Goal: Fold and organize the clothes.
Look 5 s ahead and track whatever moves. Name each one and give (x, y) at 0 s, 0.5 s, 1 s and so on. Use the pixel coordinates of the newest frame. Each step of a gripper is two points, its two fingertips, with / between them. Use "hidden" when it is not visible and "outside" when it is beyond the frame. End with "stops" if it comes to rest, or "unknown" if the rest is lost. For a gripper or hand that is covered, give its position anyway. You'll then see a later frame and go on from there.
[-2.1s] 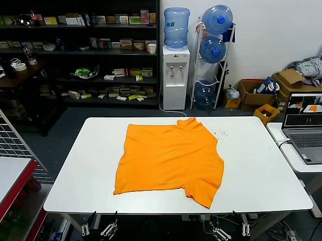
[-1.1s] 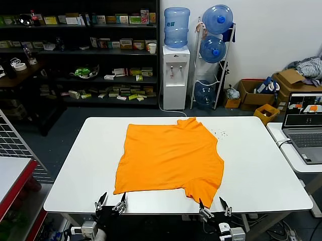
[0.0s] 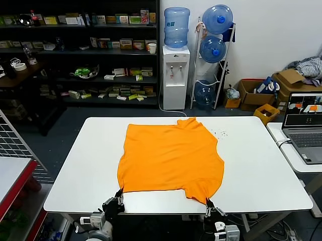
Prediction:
left gripper: (122, 189)/(123, 188) (121, 186)/(123, 185) (120, 183)/(122, 182) (120, 180)/(122, 179) (117, 179)/(125, 179) (114, 179)/(129, 180) (114, 178)/(132, 179) (116, 178)/(134, 179) (117, 179)/(133, 180) (121, 179)/(130, 179) (122, 179)/(123, 178)
right gripper: (206, 198)/(208, 198) (211, 189)/(212, 189) (215, 181)/(217, 181) (220, 172)/(222, 172) (218, 173)/(226, 172) (216, 173)/(230, 172) (217, 179)/(235, 177) (218, 186)/(236, 186) (216, 187)/(231, 186) (221, 187)/(227, 187) (228, 188)/(230, 188)

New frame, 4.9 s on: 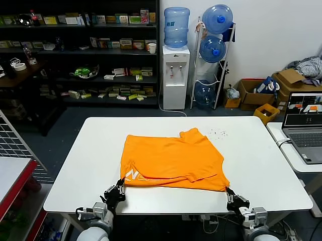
orange T-shirt: (174, 162) (174, 170) (178, 177) (178, 177) (178, 177) (178, 177) (177, 176) (177, 175) (177, 175) (177, 178) (178, 183)
left gripper: (123, 178)/(125, 177) (115, 184)/(119, 184) (109, 195)/(120, 195) (107, 182)/(127, 181) (116, 164)/(133, 165) (124, 147)/(139, 148) (127, 143)/(138, 145) (130, 144)/(135, 145) (131, 145)/(133, 145) (130, 148)/(131, 148) (130, 158)/(132, 159)
right gripper: (226, 187)/(227, 187) (236, 194)/(238, 194) (237, 202)/(243, 201) (229, 185)/(244, 183) (214, 164)/(227, 163) (198, 144)/(209, 143) (196, 139)/(204, 138) (197, 137)/(202, 137) (200, 138)/(202, 138) (209, 147)/(211, 147) (218, 162)/(220, 162)

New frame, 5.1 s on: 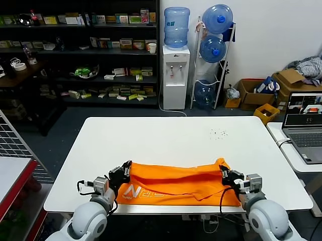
orange T-shirt: (178, 185) (178, 186) (178, 186) (178, 186) (175, 186) (139, 184) (115, 183) (125, 183) (134, 183) stops
left gripper: (130, 161)/(132, 161) (121, 170)/(133, 173) (117, 179)/(134, 180) (123, 181)/(132, 182) (122, 181)/(126, 181) (87, 176)/(89, 176) (74, 172)/(76, 172) (109, 172)/(111, 173) (144, 173)/(146, 173) (129, 172)/(139, 172) (105, 172)/(123, 172)
right gripper: (219, 165)/(221, 165) (218, 177)/(231, 175) (218, 181)/(238, 179) (220, 182)/(240, 180) (219, 182)/(238, 180) (215, 179)/(235, 177) (214, 179)/(233, 177) (217, 182)/(236, 180) (219, 185)/(238, 184) stops

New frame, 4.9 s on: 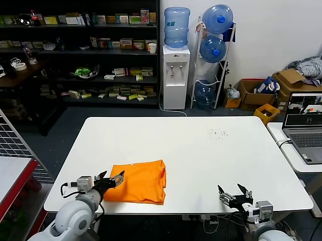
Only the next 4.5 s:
orange T-shirt: (136, 183) (136, 183) (136, 183) (136, 183) (125, 180) (96, 172) (87, 171) (133, 170) (165, 171) (177, 173)
left gripper: (107, 171)/(124, 171) (103, 176)/(118, 177) (108, 178)/(118, 180) (112, 178)/(115, 178) (101, 169)/(103, 169) (78, 157)/(80, 158) (79, 156)/(81, 157) (145, 158)/(146, 159) (174, 156)/(179, 157) (170, 152)/(179, 151)
right gripper: (218, 185)/(237, 184) (219, 186)/(239, 184) (219, 185)/(239, 184) (219, 184)/(239, 183) (218, 181)/(238, 180) (218, 179)/(237, 177) (223, 179)/(242, 178) (231, 185)/(252, 185) (234, 184)/(255, 184) (234, 179)/(255, 178)

